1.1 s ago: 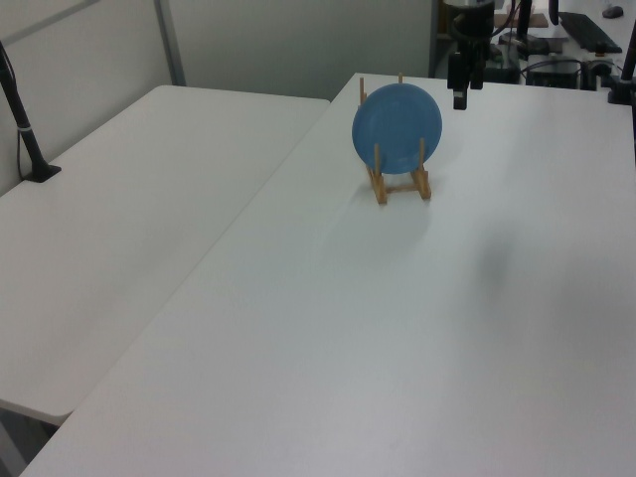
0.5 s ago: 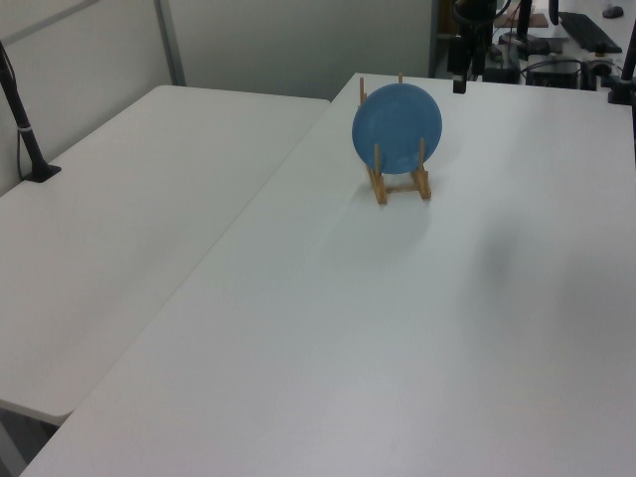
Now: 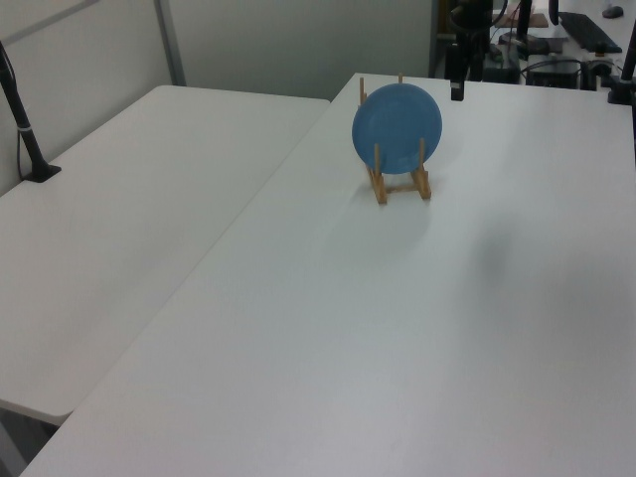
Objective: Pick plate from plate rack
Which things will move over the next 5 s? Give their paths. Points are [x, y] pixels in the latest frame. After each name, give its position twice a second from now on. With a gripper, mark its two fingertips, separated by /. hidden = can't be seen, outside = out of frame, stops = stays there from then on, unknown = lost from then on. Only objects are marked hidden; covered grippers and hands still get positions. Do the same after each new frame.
blue plate: [397, 128] [397, 128] [397, 128] [397, 128] [397, 127] [397, 126] [397, 126] [397, 126] [396, 122] [393, 104] [394, 77]
gripper: [475, 81]/[458, 99] [459, 69]/[442, 86] [422, 43]/[412, 66] [415, 61]/[409, 84] [408, 73]/[405, 86] [407, 75]/[406, 82] [408, 71]/[406, 86] [408, 79]/[408, 93] [402, 80]/[402, 85] [401, 67]/[401, 70] [403, 30]/[402, 32]

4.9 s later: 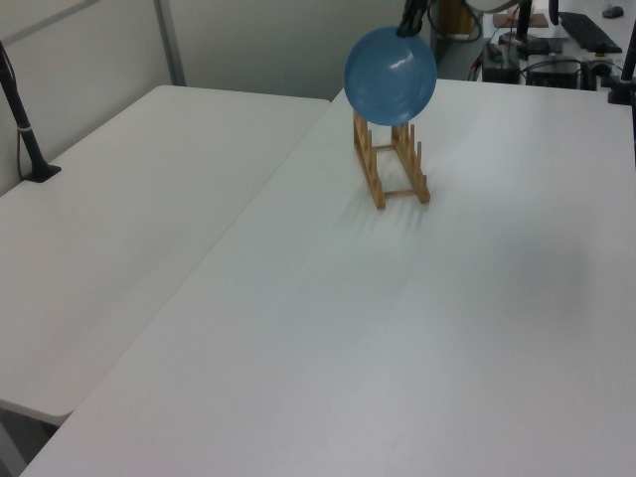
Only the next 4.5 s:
blue plate: [391, 76] [419, 88] [474, 112] [508, 149] [511, 162] [497, 179] [486, 197] [486, 207] stops
gripper: [402, 33]/[401, 35] [432, 49]/[431, 51] [490, 86]/[489, 87] [519, 123]/[518, 124] [519, 138]/[518, 139] [502, 156]/[502, 157] [484, 176]/[484, 177] [481, 179]/[482, 189] [469, 134]/[462, 150] [470, 106]/[457, 126]

